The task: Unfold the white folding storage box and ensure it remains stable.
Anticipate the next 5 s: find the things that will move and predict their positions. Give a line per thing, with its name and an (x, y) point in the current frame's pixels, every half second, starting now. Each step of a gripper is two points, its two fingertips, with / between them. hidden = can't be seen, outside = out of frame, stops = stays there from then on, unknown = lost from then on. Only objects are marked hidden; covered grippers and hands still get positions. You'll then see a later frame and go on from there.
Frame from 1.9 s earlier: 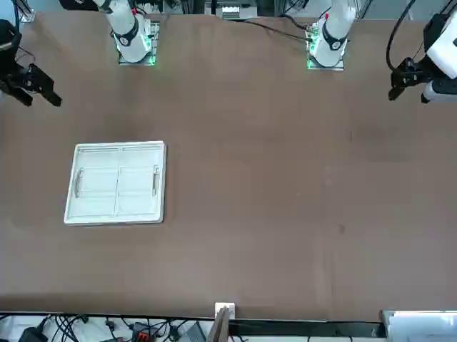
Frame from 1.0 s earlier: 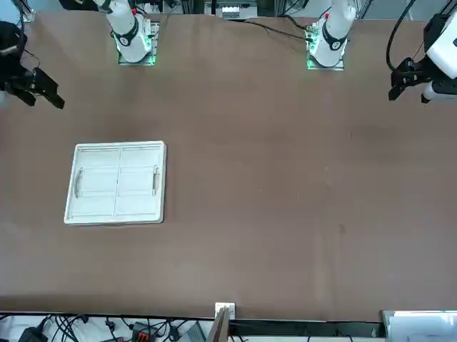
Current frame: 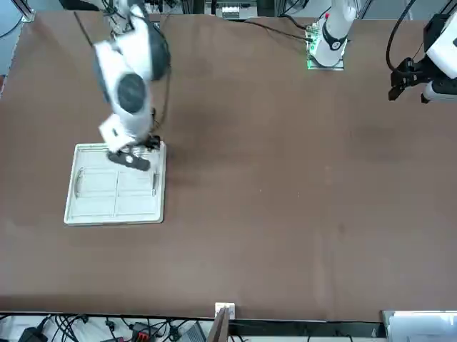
left gripper: (155, 148)/(158, 143) (154, 165)/(154, 158) (153, 176)/(152, 170) (154, 179)/(153, 173) (154, 179)/(153, 173) (153, 180)/(153, 174) (155, 180)/(155, 175) (156, 180)/(156, 176) (155, 178)/(155, 175) (154, 175)/(154, 172) (152, 173)/(152, 170)

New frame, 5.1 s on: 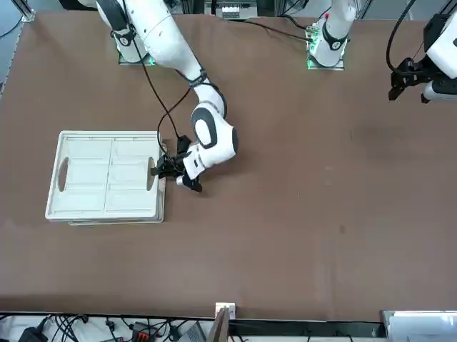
white folding storage box: (109, 178) (106, 178) (104, 176) (102, 175) (101, 174) stops
left gripper: (151, 173)/(151, 170) (149, 171)/(149, 169) (147, 170)/(147, 167) (145, 168)/(145, 165) (144, 166)/(144, 163) (145, 166)/(145, 163) (150, 164)/(150, 160) (159, 160)/(160, 157) (159, 160)/(160, 156) (156, 159)/(157, 156) (146, 163)/(146, 160)

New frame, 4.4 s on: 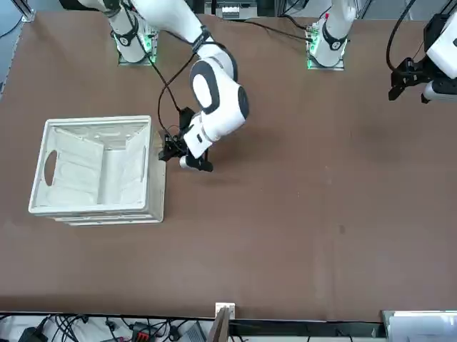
left gripper: (159, 158)/(159, 155) (148, 162)/(149, 159) (138, 166)/(139, 163) (128, 170)/(129, 167) (136, 171)/(137, 168) (144, 172)/(145, 169) (147, 172)/(148, 168) (146, 172)/(147, 168) (130, 162)/(131, 159) (110, 155)/(111, 150) (99, 160)/(99, 156)

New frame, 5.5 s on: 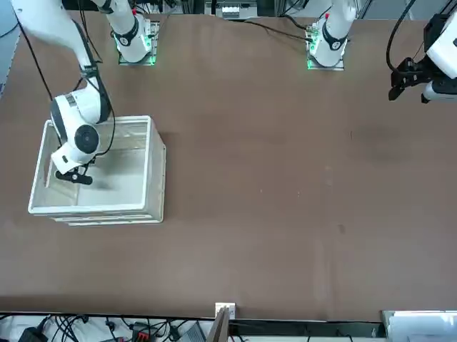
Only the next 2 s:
left gripper: (83, 163)/(84, 159) (88, 163)/(89, 159) (89, 160)/(90, 155) (78, 146)/(80, 141) (67, 132)/(69, 127)

